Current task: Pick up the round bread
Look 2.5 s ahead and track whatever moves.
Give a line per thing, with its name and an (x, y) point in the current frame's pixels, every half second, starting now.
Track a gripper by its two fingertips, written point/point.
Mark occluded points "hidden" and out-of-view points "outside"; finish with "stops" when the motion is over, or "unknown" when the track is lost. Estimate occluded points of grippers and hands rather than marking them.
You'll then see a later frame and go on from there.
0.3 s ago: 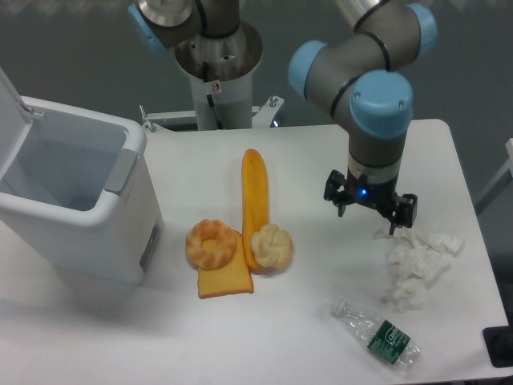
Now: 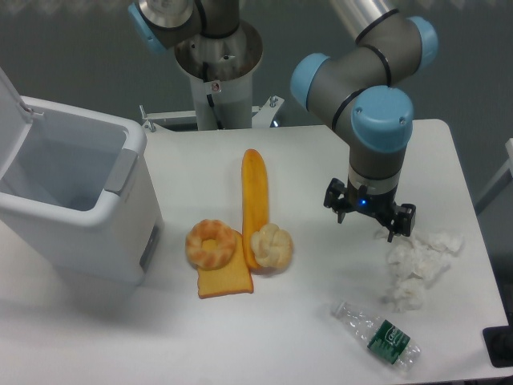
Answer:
pale round bread roll: (272, 246) (272, 246) (272, 246) (274, 248) (292, 249) (313, 249)
gripper: (389, 237)/(344, 220) (358, 237)/(316, 219) (298, 241)/(261, 222) (278, 245)/(251, 229) (274, 239)/(274, 239) (336, 233)/(336, 233)

